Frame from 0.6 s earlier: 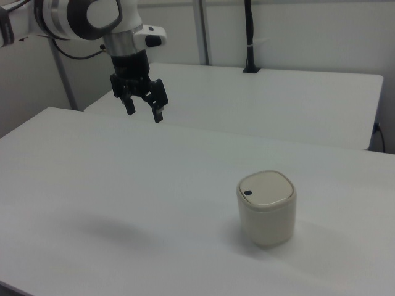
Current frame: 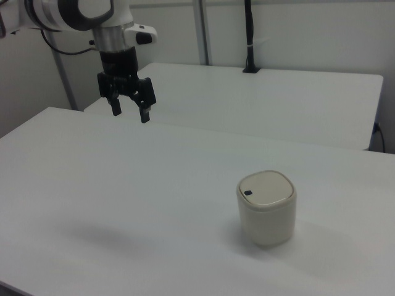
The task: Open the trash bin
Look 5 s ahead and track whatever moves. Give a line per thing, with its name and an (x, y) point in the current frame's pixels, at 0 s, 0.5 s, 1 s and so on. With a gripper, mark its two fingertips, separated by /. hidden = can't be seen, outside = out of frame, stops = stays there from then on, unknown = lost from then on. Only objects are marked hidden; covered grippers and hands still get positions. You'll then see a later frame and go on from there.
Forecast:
cream trash bin lid: (267, 188) (267, 188) (267, 188) (267, 188) (267, 188) (267, 188) (267, 188) (267, 188) (268, 187) (271, 182) (277, 174)
gripper: (146, 122)/(120, 115) (146, 123)/(120, 116) (147, 125)/(121, 118) (143, 125)/(122, 119) (156, 126)/(146, 124) (214, 142)/(214, 141) (250, 171)/(250, 171) (257, 189)/(257, 189) (257, 193)/(257, 193) (230, 160)/(230, 159) (154, 126)/(142, 121)

